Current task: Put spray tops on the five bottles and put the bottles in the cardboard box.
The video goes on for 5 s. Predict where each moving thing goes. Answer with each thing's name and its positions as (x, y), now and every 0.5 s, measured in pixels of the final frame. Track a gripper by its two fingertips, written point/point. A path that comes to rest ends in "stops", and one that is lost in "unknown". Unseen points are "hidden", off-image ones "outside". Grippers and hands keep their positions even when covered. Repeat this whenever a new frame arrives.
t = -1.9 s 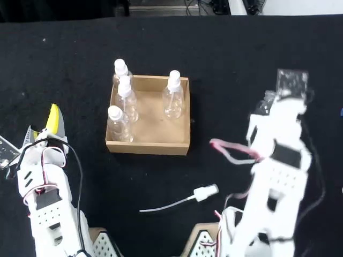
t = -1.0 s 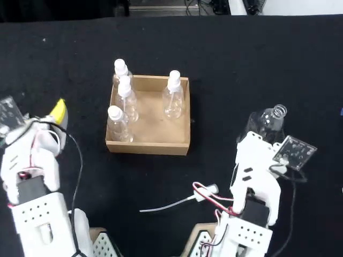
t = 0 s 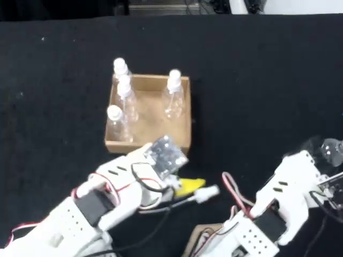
clear plastic bottle: (329, 152) (333, 148) hidden hidden hidden hidden hidden (323, 112) (245, 96) (200, 111) (200, 118)
white spray top with tube: (195, 197) (195, 197) (195, 197) (195, 197) (195, 197) (194, 191) (186, 161) (168, 115) (142, 74) (139, 77) (187, 80)
left gripper: (181, 160)/(205, 182) (187, 164)/(208, 184) (198, 173)/(214, 191) (200, 185)/(210, 204) (200, 187)/(207, 202) (198, 183)/(202, 194) (191, 154)/(195, 166) (170, 106)/(183, 119) (130, 65)/(161, 74) (125, 70)/(158, 78) (179, 68)/(205, 82)
right gripper: (315, 137)/(338, 160) (323, 131)/(342, 155) outside outside outside outside outside (314, 105)/(329, 119) (226, 92)/(260, 100) (182, 104)/(214, 101) (181, 109)/(212, 107)

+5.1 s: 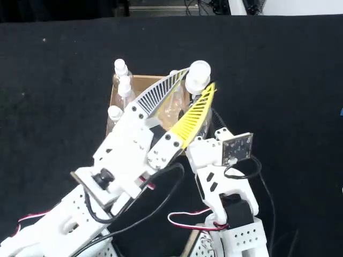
clear plastic bottle: (199, 119) (199, 119) (199, 119) (199, 119) (199, 119) (199, 119) (205, 111) (211, 101) (217, 90) (191, 101) (184, 106)
white spray top with tube: (197, 81) (208, 81) (214, 86) (217, 89) (212, 92) (202, 95) (207, 86) (216, 75) (225, 63) (195, 75) (187, 81)
left gripper: (189, 68)/(215, 82) (202, 69)/(225, 83) (208, 73)/(230, 89) (212, 77)/(233, 92) (206, 81)/(237, 105) (176, 69)/(215, 94) (137, 83)/(174, 98) (97, 104)/(131, 108) (57, 125)/(87, 118) (50, 133)/(61, 129) (50, 134)/(61, 129)
right gripper: (181, 110)/(212, 108) (181, 110)/(212, 108) (181, 110)/(212, 108) (181, 110)/(212, 108) (181, 110)/(212, 108) (181, 110)/(212, 108) (186, 102)/(218, 102) (193, 92)/(225, 93) (200, 82)/(233, 85) (175, 95)/(205, 95) (168, 99)/(197, 98)

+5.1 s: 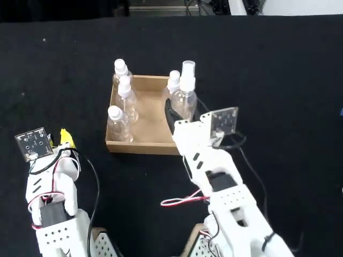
clear plastic bottle: (184, 106) (171, 112) (170, 114) (192, 106) (238, 97) (308, 106) (312, 124) (302, 134) (303, 136) stops
white spray top with tube: (188, 81) (171, 90) (171, 92) (196, 82) (247, 70) (324, 83) (328, 104) (315, 118) (317, 122) stops
right gripper: (168, 99)/(197, 99) (156, 109)/(182, 105) (156, 110)/(181, 107) (176, 99)/(205, 101) (220, 86)/(255, 95) (294, 92)/(324, 108) (301, 108)/(327, 125) (290, 120)/(317, 138) (292, 122)/(318, 139) (293, 120)/(327, 145) (293, 109)/(338, 136)

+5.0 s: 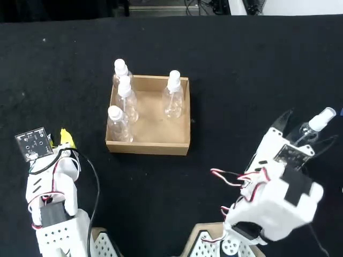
clear plastic bottle: (304, 137) (304, 137) (304, 137) (304, 137) (304, 137) (304, 137) (304, 137) (304, 137) (298, 137) (292, 136) (286, 135)
white spray top with tube: (318, 123) (318, 123) (318, 123) (318, 123) (318, 123) (318, 123) (318, 123) (318, 123) (312, 122) (305, 120) (299, 118)
right gripper: (293, 109)/(338, 136) (297, 112)/(342, 138) (297, 117)/(342, 142) (301, 118)/(341, 144) (296, 120)/(335, 142) (292, 121)/(330, 140) (287, 128)/(321, 146) (289, 124)/(325, 142) (285, 124)/(316, 142) (280, 125)/(308, 142) (275, 125)/(299, 141)

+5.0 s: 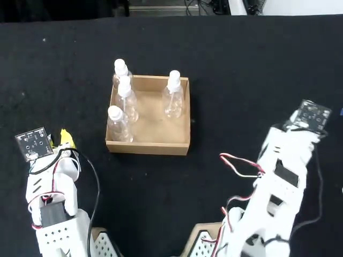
clear plastic bottle: (286, 135) (231, 125) (191, 114) (179, 121) (178, 126) (179, 128) (178, 128) stops
white spray top with tube: (299, 118) (243, 105) (202, 93) (185, 102) (183, 108) (183, 111) (180, 112) (177, 115) stops
left gripper: (50, 134)/(62, 128) (50, 134)/(62, 128) (50, 134)/(62, 128) (50, 134)/(62, 128) (50, 134)/(62, 128) (50, 134)/(62, 128) (50, 134)/(62, 128) (50, 134)/(61, 129) (51, 137)/(58, 134) (53, 143)/(58, 141) (60, 149)/(65, 146)
right gripper: (275, 125)/(299, 141) (215, 125)/(245, 130) (178, 108)/(209, 107) (166, 116)/(195, 112) (167, 123)/(194, 118) (168, 127)/(198, 119) (166, 127)/(210, 114) (174, 124)/(218, 112) (216, 120)/(242, 117) (236, 128)/(250, 131) (232, 154)/(240, 155)

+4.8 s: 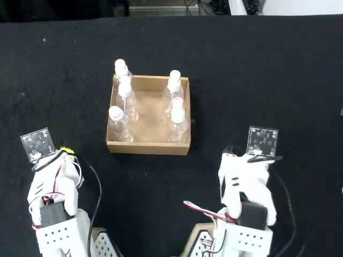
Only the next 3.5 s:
left gripper: (56, 150)/(61, 147) (66, 147)/(71, 145) (79, 157)/(84, 156) (91, 167)/(97, 167) (94, 169)/(99, 170) stops
right gripper: (229, 146)/(238, 148) (236, 166)/(242, 167) (229, 167)/(235, 168) (223, 168)/(229, 168) stops

